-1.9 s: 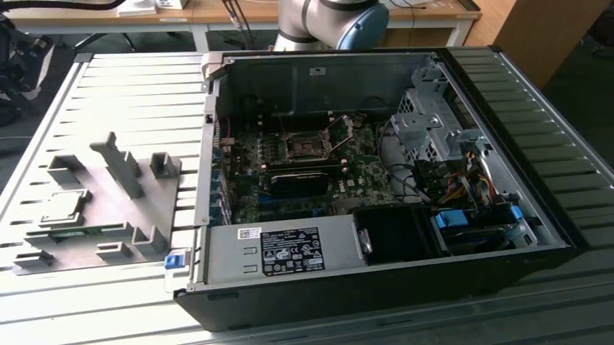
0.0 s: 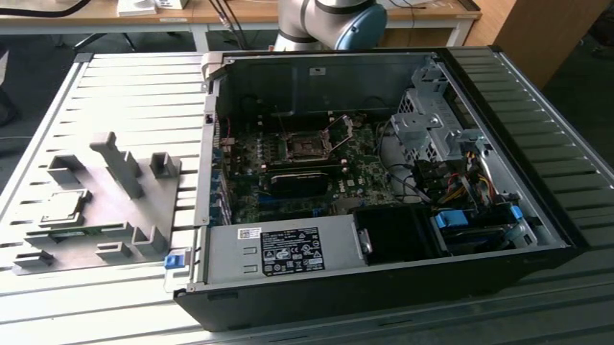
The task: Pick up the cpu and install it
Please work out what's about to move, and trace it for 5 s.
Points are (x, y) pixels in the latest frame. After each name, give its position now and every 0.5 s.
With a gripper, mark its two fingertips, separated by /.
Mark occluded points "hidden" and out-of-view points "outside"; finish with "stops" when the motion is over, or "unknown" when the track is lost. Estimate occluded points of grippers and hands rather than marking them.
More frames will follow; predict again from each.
gripper: (13, 137)/(12, 137) (10, 138)/(9, 138) (9, 139)/(9, 139) (7, 140)/(7, 140) (9, 142)/(9, 142) (12, 145)/(12, 145) (14, 148)/(14, 148) (15, 149)/(15, 149) (17, 151)/(16, 151) (19, 154)/(18, 154) (28, 159)/(17, 160)

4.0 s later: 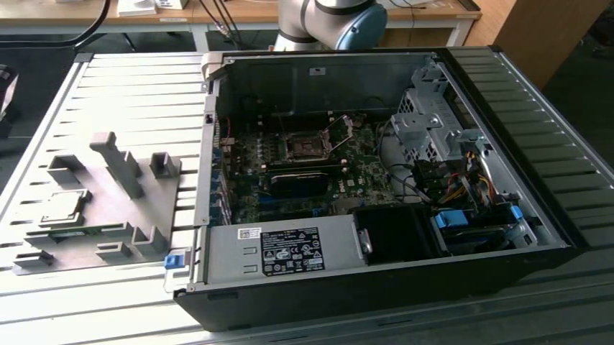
gripper: (17, 151)/(16, 151) (19, 154)/(18, 154) (28, 159)/(17, 160) (38, 163)/(11, 165) (45, 166)/(6, 169) (49, 169)/(5, 173) (52, 173)/(9, 177) (55, 176)/(12, 180) (56, 177)/(13, 181) (59, 180)/(17, 184) (62, 184)/(20, 188)

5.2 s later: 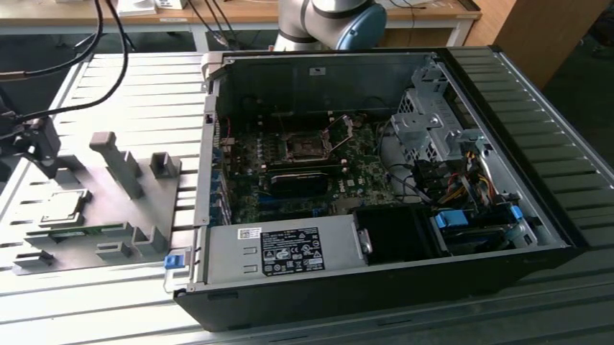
gripper: (62, 186)/(21, 189) (63, 190)/(23, 193) (67, 192)/(23, 196) (70, 195)/(27, 199) (73, 198)/(30, 201) (75, 200)/(33, 204) (78, 202)/(36, 206) (80, 205)/(39, 208) (83, 207)/(42, 211) (85, 209)/(44, 213) (86, 211)/(46, 215)

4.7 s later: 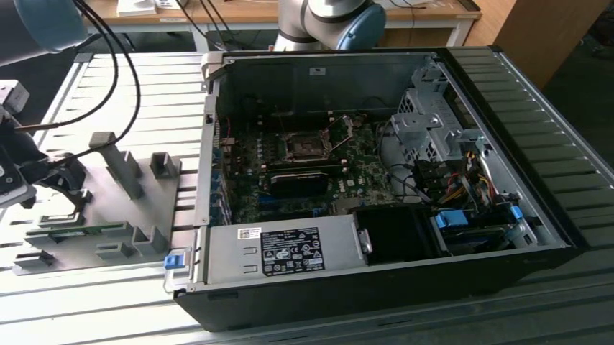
gripper: (86, 210)/(45, 214) (87, 211)/(47, 215) (88, 212)/(48, 216) (89, 213)/(49, 217) (88, 214)/(54, 218) (88, 214)/(54, 218) (89, 214)/(54, 217) (88, 214)/(55, 217) (86, 215)/(58, 218) (85, 214)/(57, 217) (82, 211)/(53, 214)

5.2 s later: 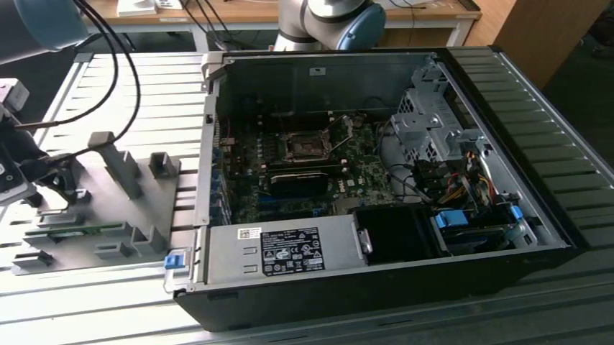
silver square CPU: (56, 199) (53, 197) (51, 195) (49, 194) (48, 192) (45, 190) (43, 188) (42, 187) (40, 185) (39, 183) (37, 182)
gripper: (81, 210)/(52, 213) (79, 208)/(50, 211) (78, 206)/(48, 209) (76, 205)/(46, 208) (75, 204)/(45, 207) (73, 202)/(43, 205) (72, 201)/(42, 204) (70, 199)/(40, 202) (69, 198)/(38, 201) stops

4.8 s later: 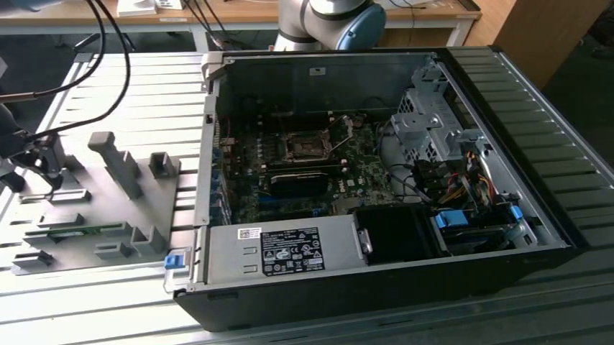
silver square CPU: (37, 182) (36, 181) (35, 179) (34, 178) (32, 177) (30, 175) (28, 173) (25, 171) (23, 169) (20, 166) (18, 164)
gripper: (67, 196)/(35, 199) (65, 195)/(34, 198) (64, 194)/(33, 197) (63, 192)/(31, 195) (62, 191)/(30, 194) (60, 189)/(28, 192) (58, 187)/(25, 190) (56, 185)/(23, 188) (53, 183)/(20, 186) (51, 181)/(18, 184) (49, 179)/(15, 182)

